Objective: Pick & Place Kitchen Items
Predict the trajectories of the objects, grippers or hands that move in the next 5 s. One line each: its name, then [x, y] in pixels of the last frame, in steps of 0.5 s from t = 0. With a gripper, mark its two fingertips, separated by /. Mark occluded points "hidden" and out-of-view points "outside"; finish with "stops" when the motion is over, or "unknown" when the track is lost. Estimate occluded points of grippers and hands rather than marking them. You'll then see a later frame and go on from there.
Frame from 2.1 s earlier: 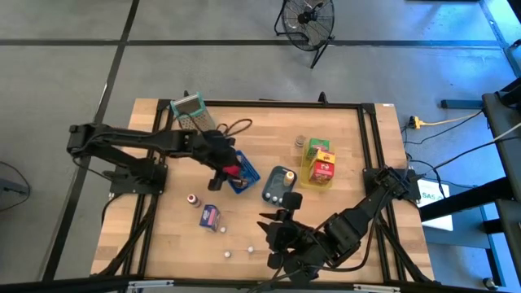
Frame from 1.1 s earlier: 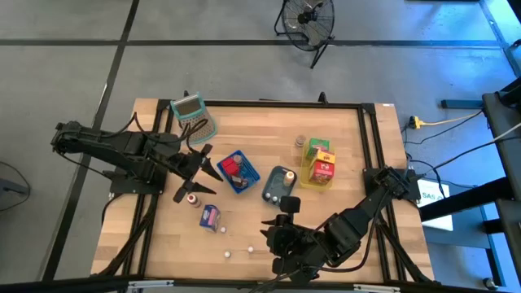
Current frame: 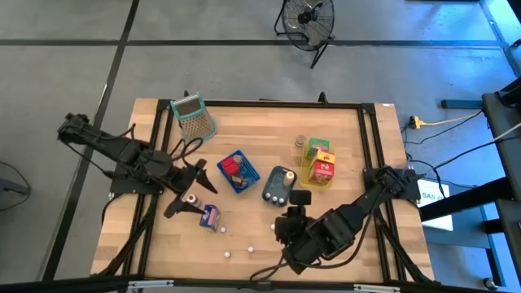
robot's left gripper: [217, 194]/[206, 213] [213, 199]/[203, 219] [211, 199]/[201, 221] [214, 202]/[204, 223] [217, 205]/[207, 226] stops
robot's right gripper: [282, 222]/[283, 214] [284, 232]/[282, 217] [282, 232]/[278, 221] [279, 234]/[275, 224] [278, 232]/[274, 223] [278, 232]/[274, 222] [277, 233]/[273, 224] stops

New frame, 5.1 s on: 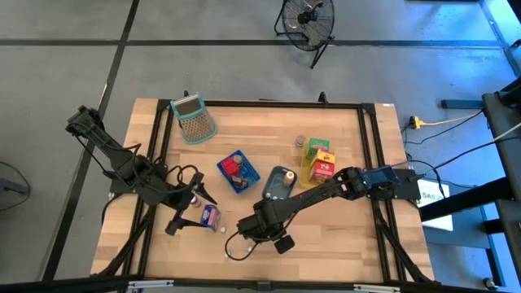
robot's right gripper: [276, 232]/[273, 228] [277, 228]/[275, 224] [280, 217]/[280, 213] [272, 203]/[272, 199] [270, 186]/[271, 182] [275, 180]/[275, 176] [273, 184]/[273, 181] [271, 186]/[272, 183] [272, 189]/[272, 185] stops

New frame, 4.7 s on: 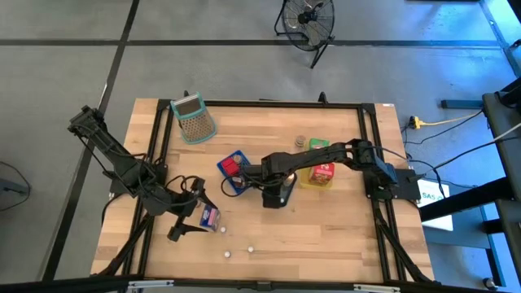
robot's left gripper: [217, 210]/[208, 231] [217, 210]/[208, 231] [217, 209]/[208, 231] [217, 209]/[208, 231] [217, 209]/[208, 231] [215, 208]/[209, 229] [211, 213]/[205, 233] [207, 213]/[203, 234] [207, 216]/[204, 236] [208, 215]/[206, 235] [212, 205]/[212, 225]
robot's right gripper: [272, 191]/[272, 187] [271, 194]/[272, 187] [273, 190]/[274, 182] [274, 191]/[275, 184] [272, 192]/[272, 184] [274, 200]/[274, 191] [276, 215]/[276, 206] [268, 235]/[265, 226] [264, 241]/[260, 233] [256, 248]/[251, 241] [251, 254]/[247, 245]

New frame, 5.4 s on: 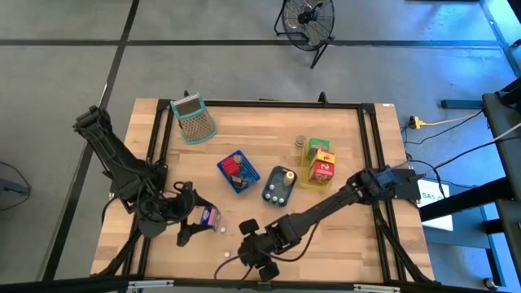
robot's left gripper: [213, 206]/[213, 227] [215, 210]/[216, 230] [216, 210]/[216, 231] [216, 210]/[216, 231] [216, 210]/[216, 231] [216, 210]/[216, 231] [216, 211]/[216, 231] [216, 210]/[215, 231] [219, 205]/[217, 227] [228, 194]/[226, 215] [231, 185]/[229, 205]
robot's right gripper: [248, 260]/[245, 251] [252, 253]/[250, 245] [251, 252]/[248, 244] [250, 252]/[247, 244] [250, 252]/[248, 244] [250, 252]/[248, 247] [248, 251]/[247, 247] [259, 243]/[258, 238] [275, 218]/[275, 214] [276, 216]/[276, 212] [292, 190]/[292, 186]

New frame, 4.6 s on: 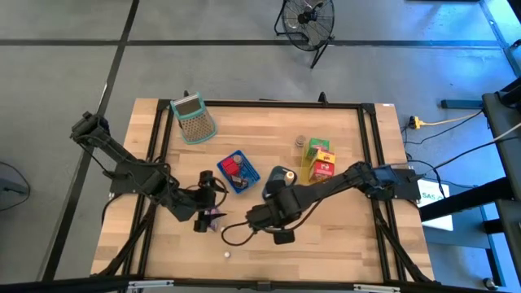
small white-capped bottle: hidden hidden [298, 189] [283, 186] hidden hidden hidden hidden hidden hidden hidden
robot's left gripper: [228, 193]/[227, 213] [230, 183]/[228, 203] [229, 178]/[229, 198] stops
robot's right gripper: [277, 215]/[276, 211] [305, 182]/[306, 178] [293, 193]/[293, 189] [281, 188]/[281, 184] stops

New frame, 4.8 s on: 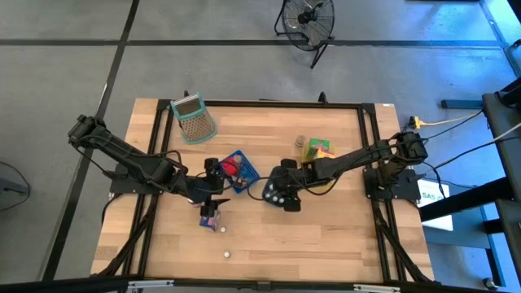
robot's right gripper: [278, 191]/[278, 188] [278, 192]/[278, 188] [279, 192]/[279, 188] [278, 193]/[278, 188] [278, 193]/[278, 188] [278, 193]/[278, 188] [274, 188]/[274, 183] [288, 185]/[288, 180] stops

